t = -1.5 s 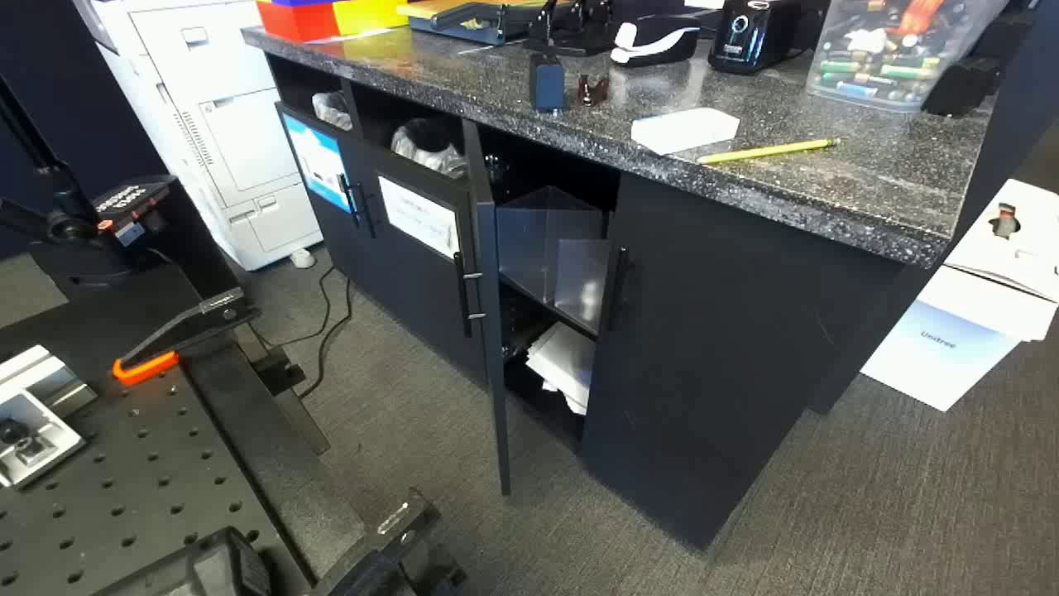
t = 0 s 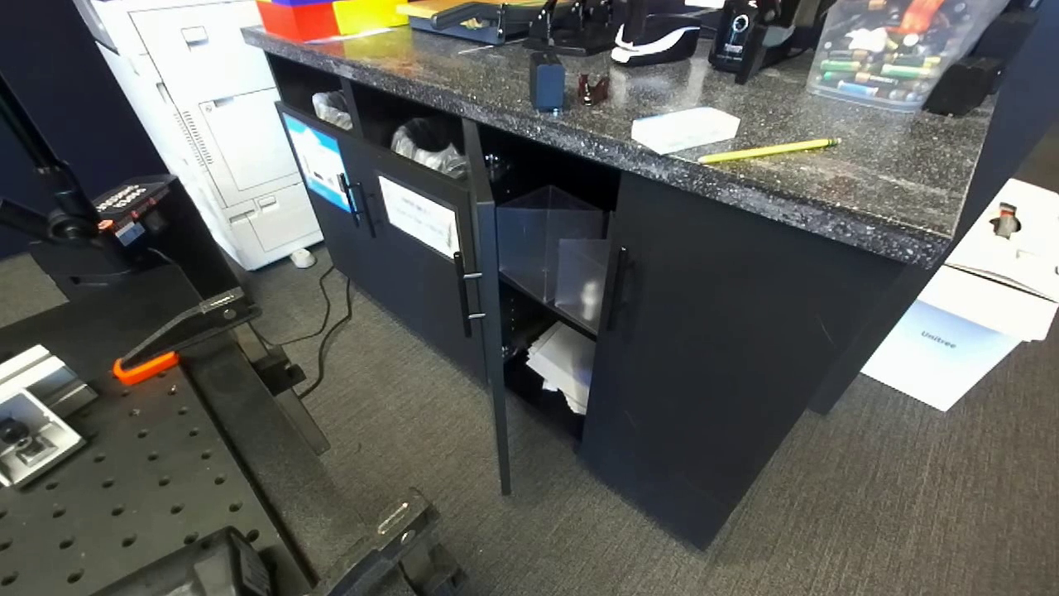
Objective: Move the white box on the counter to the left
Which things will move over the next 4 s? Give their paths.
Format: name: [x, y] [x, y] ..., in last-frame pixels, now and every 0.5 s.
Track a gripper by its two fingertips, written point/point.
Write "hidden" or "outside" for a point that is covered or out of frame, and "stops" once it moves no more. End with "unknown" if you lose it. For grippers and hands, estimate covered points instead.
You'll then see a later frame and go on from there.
small white box: [685, 129] [685, 129] [685, 129] [687, 127] [693, 119] [687, 93] [659, 94] [643, 98] [629, 103]
black robot gripper: [635, 38]/[740, 81] [629, 86]/[705, 123] [631, 109]/[686, 141] [643, 117]/[683, 148] [655, 110]/[692, 142] [651, 86]/[690, 116] [623, 87]/[662, 117] [605, 92]/[653, 115] [588, 98]/[646, 112]

